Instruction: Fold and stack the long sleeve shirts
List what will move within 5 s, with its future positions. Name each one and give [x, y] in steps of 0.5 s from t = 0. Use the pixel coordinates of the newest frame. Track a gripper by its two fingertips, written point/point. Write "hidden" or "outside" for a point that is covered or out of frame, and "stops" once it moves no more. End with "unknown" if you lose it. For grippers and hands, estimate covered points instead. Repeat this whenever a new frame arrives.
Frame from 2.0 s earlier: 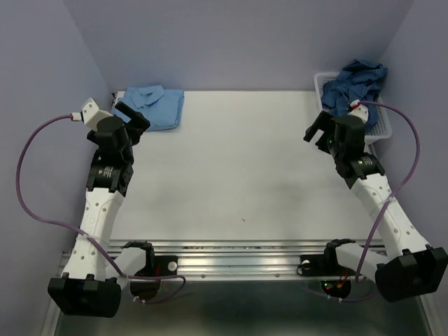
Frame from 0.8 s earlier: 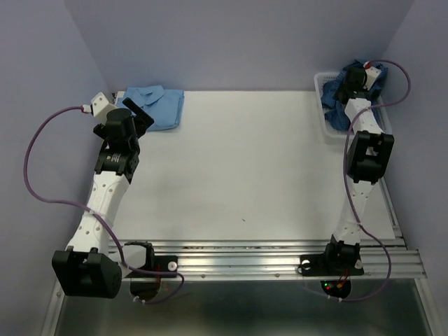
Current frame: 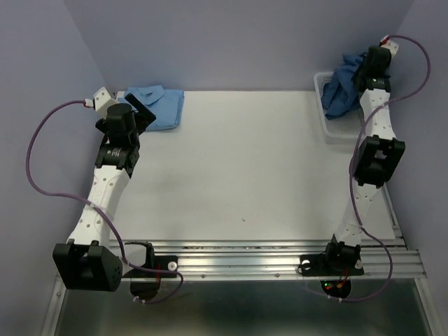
dark blue checked shirt: [350, 84] [308, 56] [255, 106] [273, 142] [273, 142] [270, 141] [252, 130] [223, 104] [221, 111] [225, 109] [231, 60]
robot's left gripper: [126, 125]/[146, 109] [132, 123]/[151, 108] [131, 129]/[149, 113] [157, 144]/[175, 132] [211, 140]/[229, 135] [230, 142]/[230, 142] [197, 114]/[197, 114] [141, 58]/[141, 58] [145, 45]/[145, 45] [186, 27]/[186, 27] [153, 9]/[153, 9]
robot's right gripper: [361, 77]/[361, 77] [280, 2]/[281, 2] [263, 48]/[263, 48] [276, 130]/[294, 131] [252, 140]/[273, 137] [251, 148]/[272, 145] [273, 129]/[273, 129] [352, 45]/[352, 45] [368, 39]/[368, 39] [334, 24]/[334, 24] outside

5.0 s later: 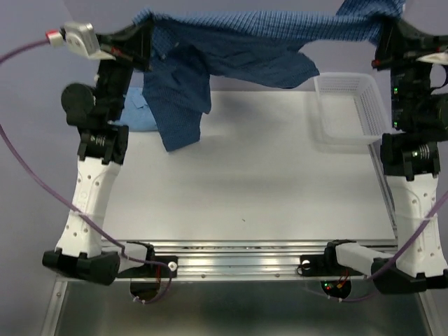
dark blue checked shirt: [231, 56] [228, 145] [232, 158] [235, 170] [237, 170] [237, 170] [240, 168] [258, 162] stops
robot's left gripper: [155, 21]/[155, 21] [181, 165]/[185, 163] [166, 143]/[184, 133] [199, 150]/[217, 143] [195, 155]/[215, 148] [176, 182]/[195, 170] [187, 161]/[204, 151] [219, 122]/[236, 118] [201, 111]/[223, 109] [198, 133]/[220, 132] [200, 140]/[207, 140]
robot's right gripper: [384, 9]/[384, 9] [283, 169]/[283, 169] [277, 166]/[277, 166] [293, 195]/[293, 195] [288, 166]/[307, 174] [257, 141]/[274, 145] [271, 143]/[289, 149] [288, 168]/[306, 178] [290, 170]/[310, 178] [289, 173]/[309, 181] [292, 174]/[313, 181]

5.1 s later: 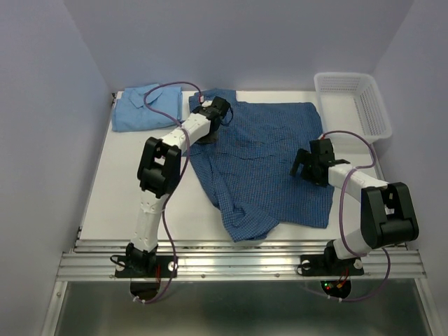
dark blue checked shirt: [259, 160] [252, 159] [245, 160] [243, 160] [244, 160] [245, 159] [246, 155] stops
robot's left gripper: [201, 143]/[203, 143] [174, 149]/[174, 149] [140, 173]/[156, 164] [150, 153]/[169, 142] [192, 143]/[211, 137] [199, 132]/[218, 130] [198, 126]/[217, 123] [197, 155]/[220, 152] [198, 228]/[219, 223] [204, 246]/[226, 245] [225, 240]/[225, 240]
robot's right gripper: [293, 174]/[313, 181] [295, 174]/[315, 181] [296, 175]/[317, 183] [294, 165]/[315, 173] [282, 150]/[302, 156] [283, 143]/[303, 148] [279, 133]/[299, 136] [281, 127]/[302, 132] [283, 137]/[303, 144] [288, 135]/[309, 142] [295, 137]/[316, 145]

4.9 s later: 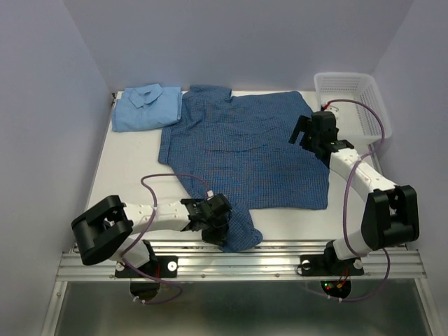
dark blue checked shirt: [246, 155] [245, 147] [242, 144] [244, 148] [244, 147] [244, 147] [247, 151] [248, 148] [248, 143] [248, 140] [248, 139]
robot's left gripper: [224, 243]/[224, 243] [200, 175]/[200, 175] [175, 156]/[175, 156] [185, 166]/[185, 166] [184, 171]/[184, 171] [185, 188]/[185, 188] [184, 184]/[184, 184] [186, 139]/[186, 139] [196, 113]/[196, 113] [201, 98]/[201, 98] [198, 97]/[198, 97]
robot's right gripper: [294, 137]/[315, 144] [305, 163]/[327, 173] [312, 184]/[330, 201] [289, 212]/[309, 225] [305, 217]/[305, 217] [321, 213]/[321, 213] [322, 211]/[322, 211] [322, 180]/[322, 180] [320, 168]/[320, 168] [319, 159]/[319, 159] [316, 144]/[316, 144]

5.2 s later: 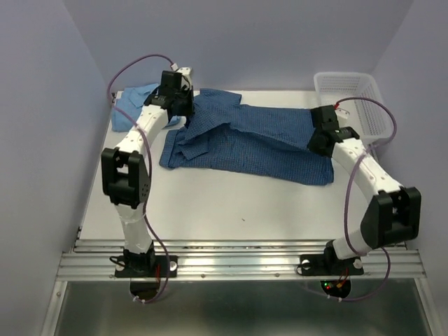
dark blue checked shirt: [248, 138] [247, 142] [246, 147] [245, 146] [246, 141] [242, 148] [238, 156] [239, 163] [240, 161] [242, 155] [244, 149]
robot's left gripper: [194, 112]/[194, 112] [175, 154]/[175, 154] [186, 161]/[186, 161] [193, 130]/[193, 130] [195, 122]/[195, 122] [176, 164]/[176, 164] [173, 212]/[173, 212] [176, 233]/[176, 233] [172, 211]/[172, 211] [177, 164]/[177, 164] [190, 131]/[190, 131]
robot's right gripper: [317, 150]/[317, 150] [317, 200]/[317, 200] [314, 188]/[314, 188] [315, 162]/[315, 162] [314, 149]/[314, 149] [315, 160]/[315, 160] [310, 183]/[310, 183] [315, 216]/[315, 216] [314, 203]/[314, 203] [314, 178]/[314, 178] [310, 161]/[310, 161]

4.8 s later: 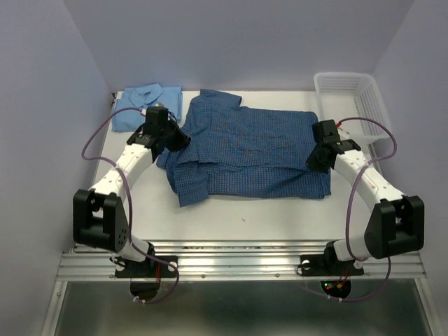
dark blue checked shirt: [244, 150] [244, 148] [244, 146] [244, 146] [244, 146] [241, 147] [232, 152] stops
robot's left gripper: [190, 140]/[190, 140] [195, 120]/[195, 120] [189, 117]/[207, 108] [157, 154]/[176, 142] [156, 171]/[172, 157] [173, 172]/[174, 171] [152, 184]/[153, 183] [151, 192]/[156, 188] [152, 190]/[156, 187] stops
robot's right gripper: [312, 167]/[312, 167] [309, 154]/[309, 154] [299, 149]/[313, 156] [305, 159]/[326, 170] [308, 172]/[330, 183] [311, 178]/[332, 190] [310, 183]/[331, 195] [301, 167]/[322, 176] [291, 163]/[305, 169] [297, 172]/[312, 177] [310, 176]/[310, 176]

